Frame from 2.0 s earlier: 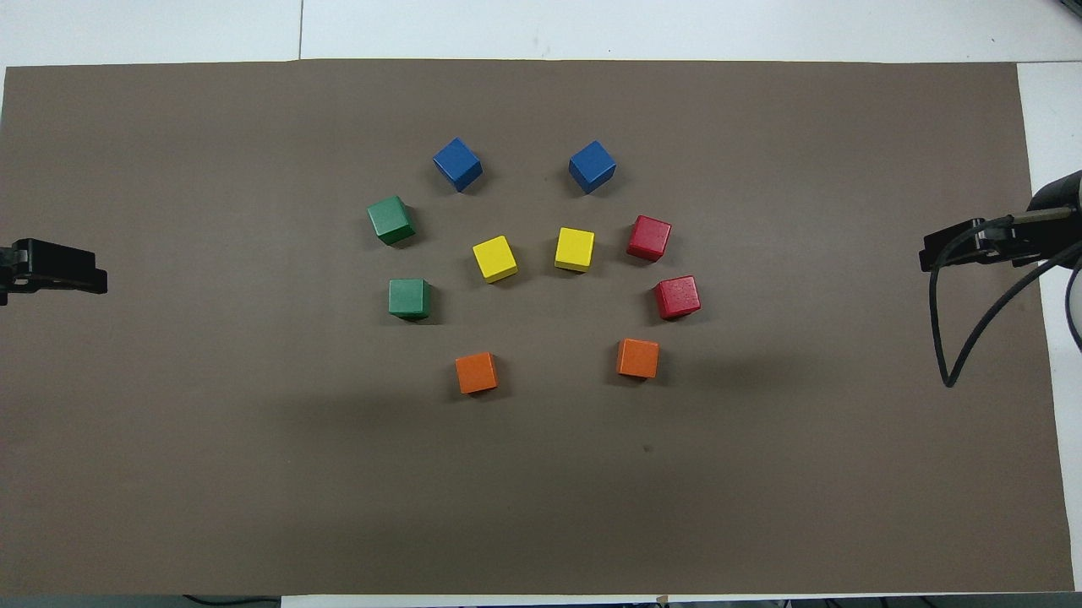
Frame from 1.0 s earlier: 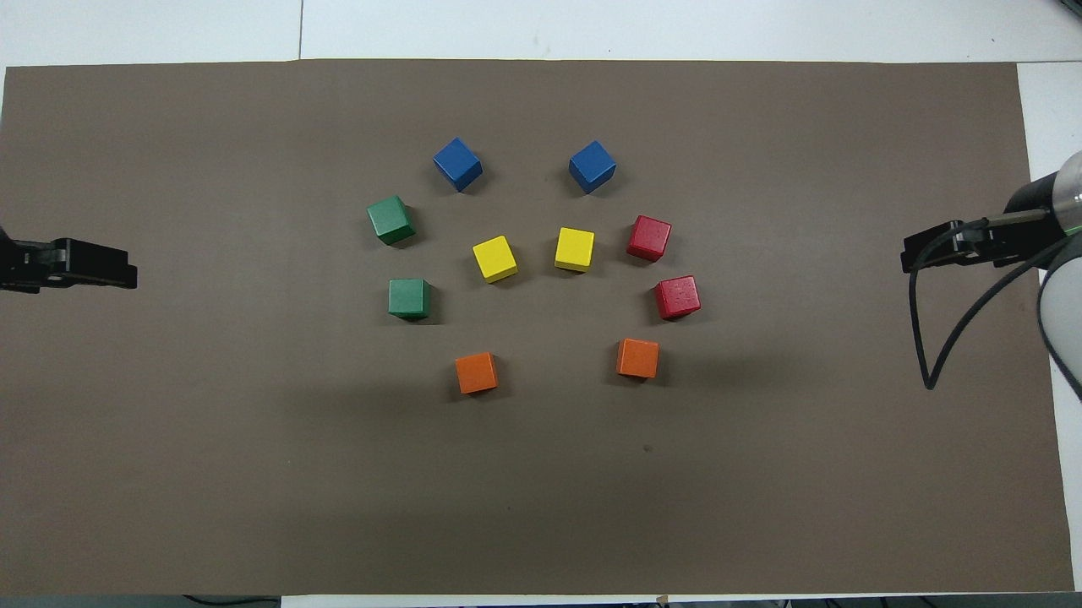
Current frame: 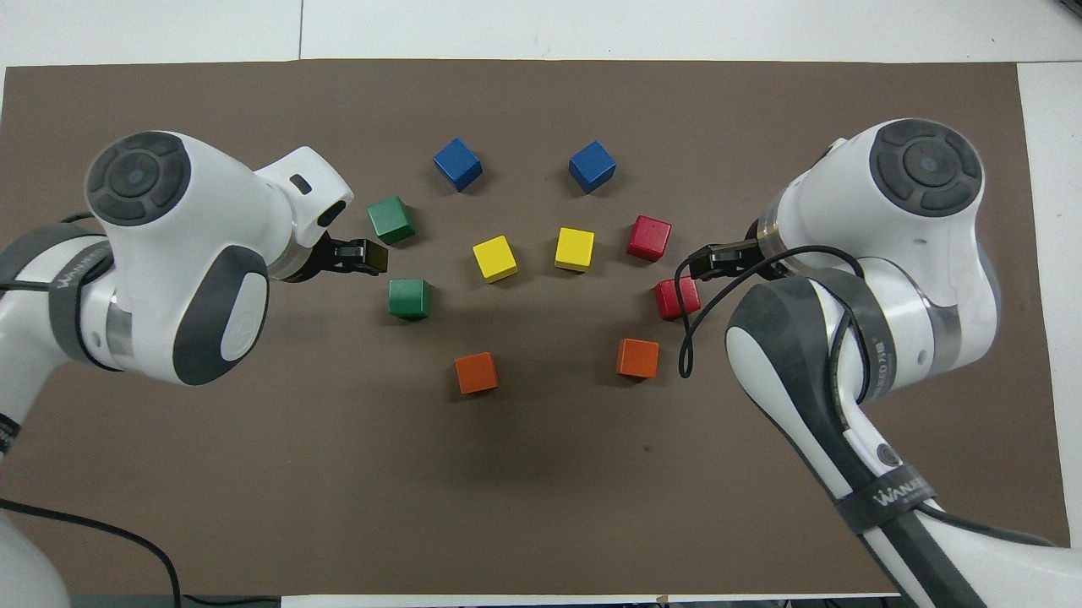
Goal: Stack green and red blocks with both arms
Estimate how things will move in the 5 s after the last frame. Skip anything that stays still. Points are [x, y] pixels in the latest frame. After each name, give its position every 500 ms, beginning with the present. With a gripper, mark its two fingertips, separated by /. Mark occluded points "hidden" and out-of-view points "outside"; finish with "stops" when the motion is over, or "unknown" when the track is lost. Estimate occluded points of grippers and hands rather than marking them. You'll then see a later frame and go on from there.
green block: [407, 297] [407, 297] [407, 297] [407, 297] [407, 297] [408, 300] [361, 290] [223, 283] [80, 304] [99, 316] [131, 316]
red block: [676, 297] [676, 297] [676, 297] [676, 297] [676, 297] [676, 297] [676, 297] [676, 297] [676, 297] [682, 293] [734, 267]
robot's left gripper: [371, 264]/[304, 263] [413, 274]/[351, 271] [435, 287]/[375, 286] [435, 295]/[377, 294] [441, 292]/[384, 291] [428, 293]/[395, 291] [386, 277]/[352, 277] [245, 263]/[203, 268] [104, 293]/[62, 296] [129, 310]/[91, 311] [157, 309]/[121, 306]
robot's right gripper: [776, 264]/[706, 271] [729, 263]/[663, 270] [713, 267]/[650, 274] [724, 266]/[663, 273] [720, 268]/[659, 277] [720, 272]/[660, 281] [718, 278]/[659, 286] [716, 282]/[657, 290] [717, 288]/[658, 296] [710, 290]/[663, 297] [759, 255]/[723, 260]

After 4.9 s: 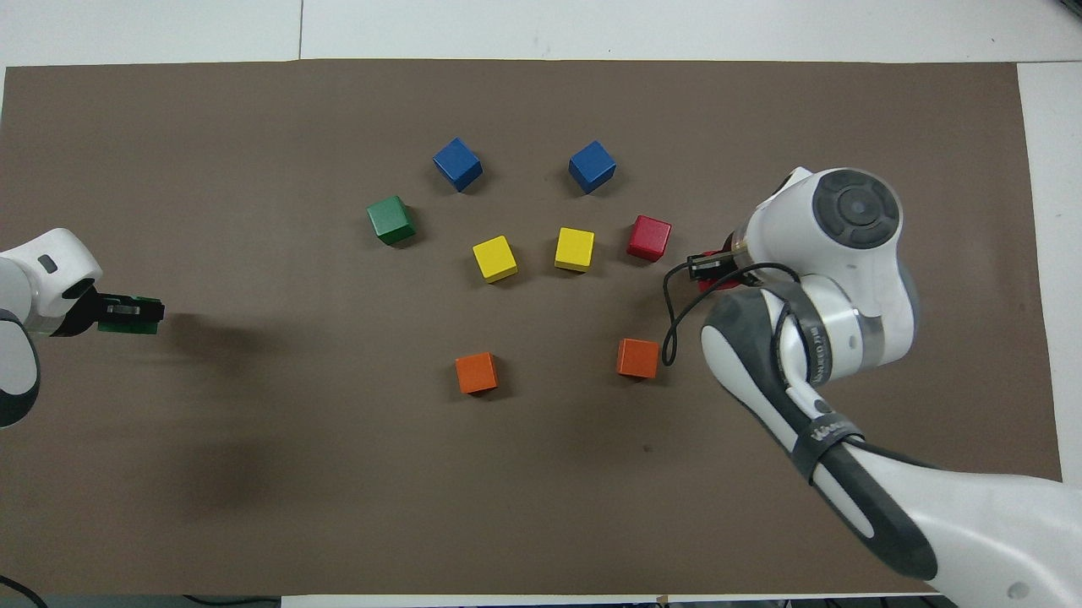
red block: [720, 270] [806, 248] [846, 249] [845, 258] [837, 260] [833, 260] [833, 260] [833, 260] [833, 260] hidden hidden
robot's left gripper: [153, 310]/[117, 307] [171, 311]/[137, 307] [169, 313]/[136, 310] [172, 314]/[133, 309] [172, 311]/[114, 302] [163, 240]/[96, 237] [300, 186]/[235, 210] [379, 190]/[323, 221] [395, 187]/[344, 221] [398, 185]/[348, 217] [405, 192]/[355, 221]
robot's right gripper: [736, 267]/[701, 272] [849, 231]/[812, 236] [877, 244]/[841, 246] [871, 249]/[836, 251] [862, 254]/[827, 257] [859, 257]/[824, 260] [856, 259]/[822, 262] [859, 258]/[820, 261] [896, 247]/[832, 252] [836, 223]/[762, 219] [733, 215]/[666, 202]

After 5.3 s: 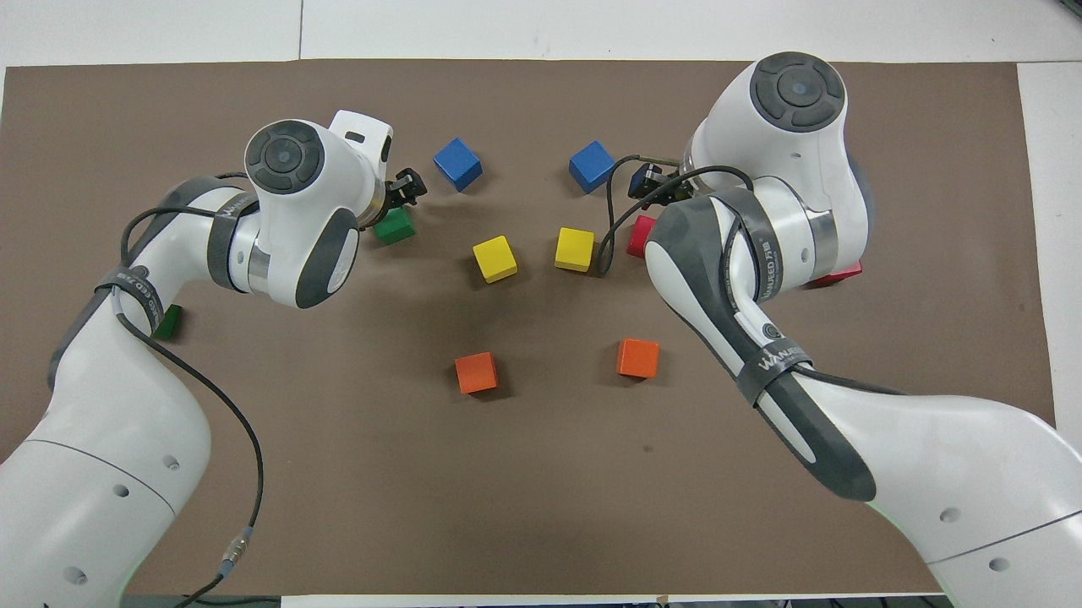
green block: [390, 220] [387, 220] [376, 219] [269, 217] [123, 243] [79, 273] [106, 292] [114, 299] stops
red block: [649, 236] [649, 236] [649, 236] [649, 236] [649, 236] [671, 226] [760, 212] [856, 239] [859, 249] stops
robot's left gripper: [407, 196]/[360, 221] [403, 212]/[374, 226] [395, 206]/[364, 219] [295, 205]/[256, 215] [142, 239]/[98, 239] [108, 278]/[67, 273] [137, 295]/[99, 290] [141, 302]/[106, 297] stops
robot's right gripper: [711, 217]/[649, 199] [695, 213]/[636, 190] [685, 221]/[629, 199] [680, 235]/[626, 214] [668, 243]/[618, 225] [677, 234]/[645, 224] [782, 202]/[743, 201] [866, 234]/[829, 239] stops

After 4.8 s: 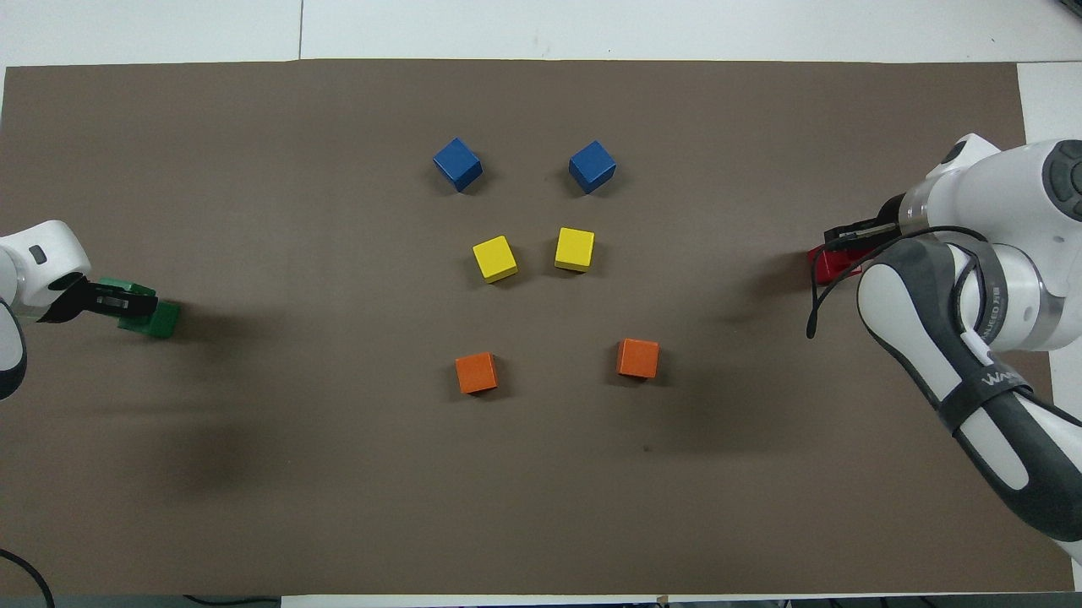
robot's left gripper: [146, 301]/[113, 295] [156, 308]/[103, 296] [138, 290]/[78, 276] [91, 262]/[22, 247] [100, 221]/[21, 235] [67, 223]/outside [83, 229]/outside [82, 228]/outside [83, 228]/outside [83, 224]/outside [93, 224]/[1, 232]

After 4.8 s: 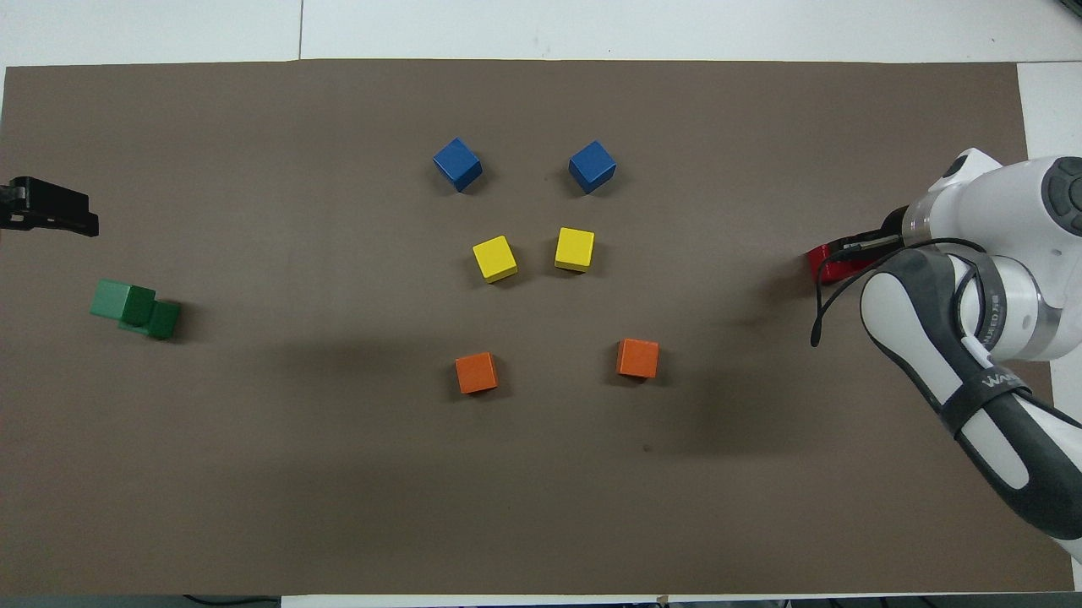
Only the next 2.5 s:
robot's left gripper: [85, 224]/outside [92, 223]/outside [84, 223]/outside [90, 223]/outside [82, 254]/outside [89, 256]/outside
robot's right gripper: [872, 245]/[837, 250] [870, 245]/[834, 250] [878, 246]/[826, 254] [885, 243]/[824, 253] [942, 234]/[870, 247] [1013, 291]/[926, 307]

